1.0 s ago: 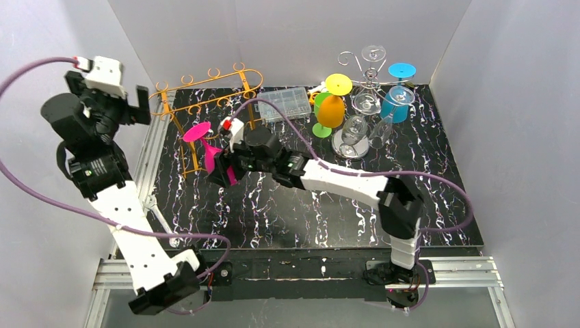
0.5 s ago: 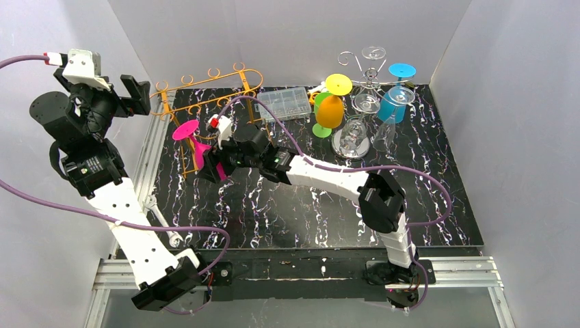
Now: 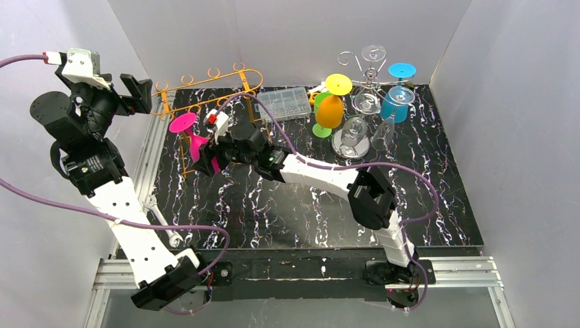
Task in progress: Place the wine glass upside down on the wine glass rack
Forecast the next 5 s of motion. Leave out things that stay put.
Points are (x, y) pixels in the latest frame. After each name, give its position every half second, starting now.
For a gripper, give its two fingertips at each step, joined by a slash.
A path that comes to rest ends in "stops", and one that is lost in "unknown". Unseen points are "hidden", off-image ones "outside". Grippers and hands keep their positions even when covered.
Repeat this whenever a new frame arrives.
pink wine glass: (198, 145) (201, 137) (203, 122) (203, 128) (200, 135) (201, 129) stops
robot's left gripper: (110, 72)/(149, 80) (112, 73)/(150, 81) (114, 74)/(151, 83) (114, 74)/(151, 83) (115, 75)/(152, 84) (115, 75)/(152, 84) (116, 75)/(152, 84) (117, 75)/(153, 85) (118, 75)/(153, 85) stops
robot's right gripper: (192, 164)/(206, 148) (194, 155)/(208, 140) (193, 142)/(208, 128) (195, 146)/(209, 132) (192, 153)/(205, 138) (190, 145)/(204, 130) (192, 146)/(206, 132) (192, 147)/(206, 133) (194, 149)/(210, 133) (224, 168)/(242, 153) (296, 192)/(319, 184)

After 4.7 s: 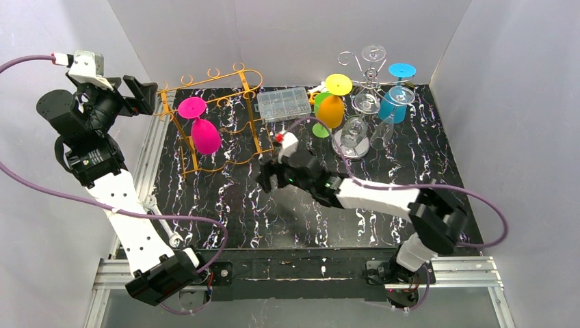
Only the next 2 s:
orange wine glass with yellow base: (333, 103) (333, 103) (333, 103) (335, 97) (336, 92)
robot's left gripper: (120, 76)/(155, 84) (124, 77)/(159, 86) (127, 76)/(160, 85) (132, 78)/(163, 87) (134, 80)/(162, 87)
robot's right gripper: (257, 177)/(278, 165) (298, 176)/(322, 171) (298, 155)/(321, 151) (301, 144)/(323, 142) (307, 132)/(329, 132)

